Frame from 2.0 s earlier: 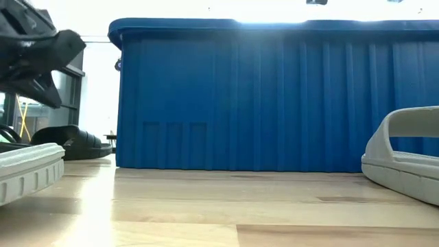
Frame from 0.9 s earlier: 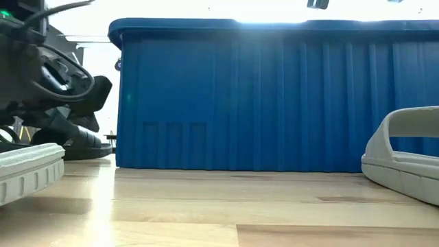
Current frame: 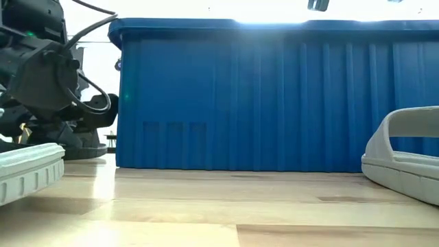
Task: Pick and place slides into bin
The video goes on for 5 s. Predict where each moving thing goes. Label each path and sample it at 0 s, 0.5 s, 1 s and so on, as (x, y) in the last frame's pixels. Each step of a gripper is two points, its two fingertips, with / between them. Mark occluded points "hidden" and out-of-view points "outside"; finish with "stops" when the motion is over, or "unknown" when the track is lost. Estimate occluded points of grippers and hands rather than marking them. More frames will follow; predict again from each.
left gripper: (81, 146)/(99, 142) (81, 147)/(99, 143) (79, 149)/(97, 144) (76, 152)/(95, 146) (79, 152)/(97, 145) (85, 148)/(100, 143) (83, 149)/(98, 144) (76, 152)/(93, 146) (75, 148)/(93, 144) (70, 145)/(90, 141) (68, 144)/(89, 140)
right gripper: (311, 9)/(322, 10) (313, 14)/(323, 15) (314, 18)/(323, 19) (314, 25)/(322, 26) (314, 32)/(321, 32) (314, 29)/(321, 30) (315, 31)/(322, 32) (315, 36)/(322, 36) stops

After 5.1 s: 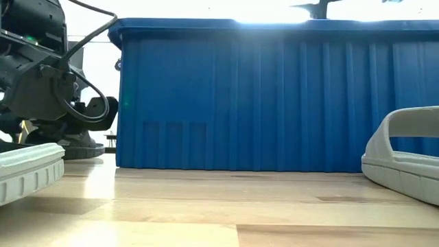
left gripper: (68, 143)/(89, 140) (69, 144)/(90, 141) (66, 143)/(91, 141) (64, 141)/(92, 142) (62, 140)/(93, 142) (62, 140)/(93, 142) (62, 139)/(91, 142) (61, 139)/(89, 141) (57, 139)/(86, 141) (52, 139)/(82, 142) (52, 139)/(82, 142)

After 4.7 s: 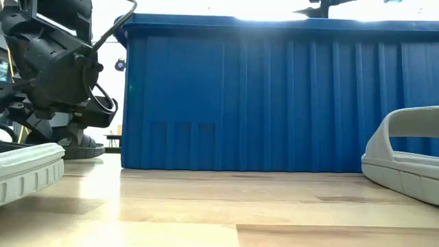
black slide sandal: (53, 144) (53, 144) (53, 144) (53, 144) (53, 144) (53, 144) (54, 145) (40, 140) (47, 97) (47, 87) (56, 62)
left gripper: (51, 139)/(80, 143) (53, 139)/(82, 142) (55, 138)/(85, 141) (58, 139)/(88, 142) (61, 140)/(92, 143) (71, 141)/(97, 143) (75, 142)/(87, 140) (71, 137)/(77, 134) (80, 95)/(86, 93) (82, 91)/(88, 88) outside

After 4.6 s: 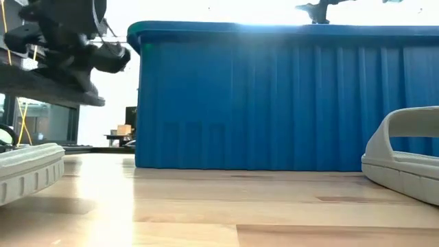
black slide sandal: (47, 84) (59, 54) (71, 23) (80, 0) hidden hidden hidden hidden hidden hidden hidden
right gripper: (317, 39)/(324, 40) (315, 35)/(322, 36) (313, 31)/(321, 32) (310, 20)/(317, 22) outside outside outside outside outside outside outside

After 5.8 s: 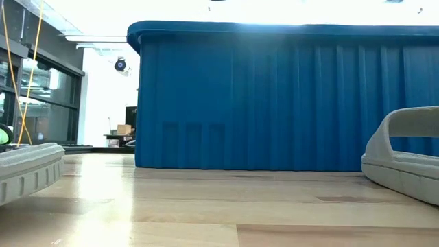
black slide sandal: hidden hidden hidden hidden hidden (249, 1) (237, 4) (226, 8) (219, 10) (217, 10) (213, 14)

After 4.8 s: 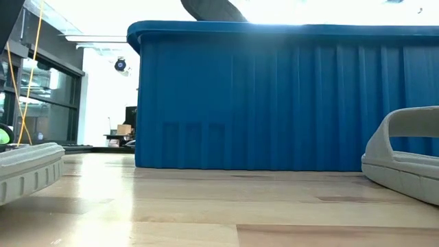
black slide sandal: (215, 12) (209, 17) (195, 32) hidden hidden hidden hidden hidden hidden hidden hidden
left gripper: outside (202, 8)/(209, 8) (191, 27)/(198, 27) (189, 54)/(196, 54) (193, 74)/(200, 74) (194, 86)/(201, 86) (195, 96)/(202, 96) (193, 96)/(200, 96) (193, 102)/(202, 102) (188, 107)/(213, 107) (187, 99)/(214, 99)

